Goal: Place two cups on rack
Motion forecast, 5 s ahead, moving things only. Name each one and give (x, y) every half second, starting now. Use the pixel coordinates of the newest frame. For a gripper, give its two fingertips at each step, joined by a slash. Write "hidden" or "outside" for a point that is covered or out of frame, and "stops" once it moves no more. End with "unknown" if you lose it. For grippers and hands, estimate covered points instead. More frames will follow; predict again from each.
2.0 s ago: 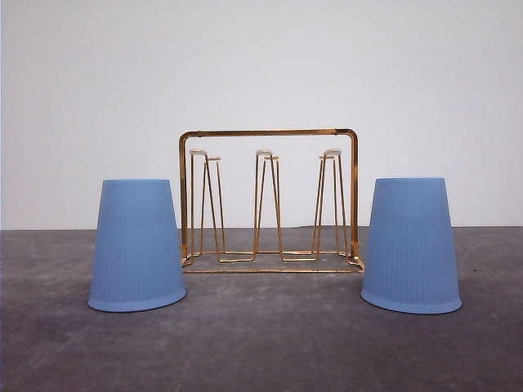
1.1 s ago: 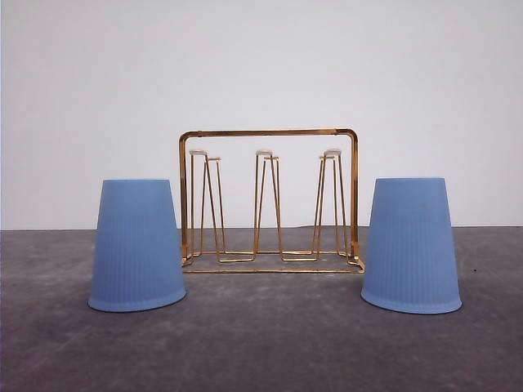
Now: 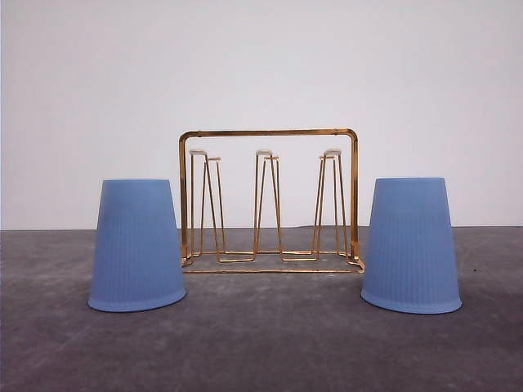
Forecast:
blue ribbed cup: (136, 247) (136, 247) (136, 247) (136, 245) (138, 114) (169, 67) (196, 145) (196, 194) stops
left gripper: outside (54, 98)/(102, 68) (121, 212)/(179, 204) (117, 235)/(175, 233) (113, 113)/(177, 106) (145, 70)/(201, 56) (172, 144)/(226, 137) (172, 191)/(230, 183) (117, 118)/(170, 99) (18, 171)/(87, 147) (2, 186)/(64, 161)

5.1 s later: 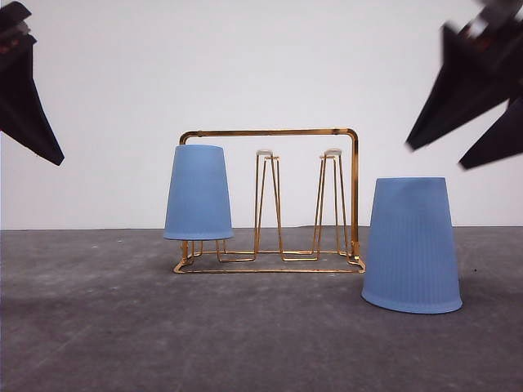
blue ribbed cup: (411, 247) (411, 247) (410, 161) (381, 114) (340, 160) (334, 192) stops
left gripper: (0, 188)/(60, 163) (0, 188)/(60, 163) (0, 188)/(60, 163) (0, 188)/(60, 163) (0, 188)/(60, 163) (0, 195)/(53, 171) (0, 204)/(44, 181) (4, 198)/(41, 180) (11, 188)/(34, 178) outside outside
right gripper: (409, 147)/(462, 166) (374, 238)/(436, 243) (375, 155)/(433, 161) (349, 110)/(404, 116) (312, 159)/(361, 160) (304, 176)/(358, 182) (345, 101)/(402, 123) (397, 117)/(442, 135) (438, 156)/(455, 163) (440, 157)/(452, 161) (443, 158)/(450, 160)

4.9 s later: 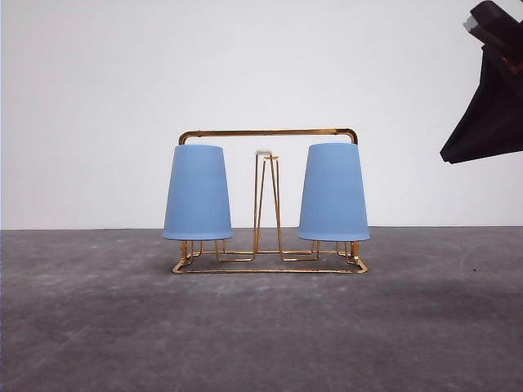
right gripper: (443, 158)/(450, 160) (443, 158)/(450, 160) (443, 158)/(450, 160) (508, 153)/(515, 156) outside outside outside outside outside outside outside

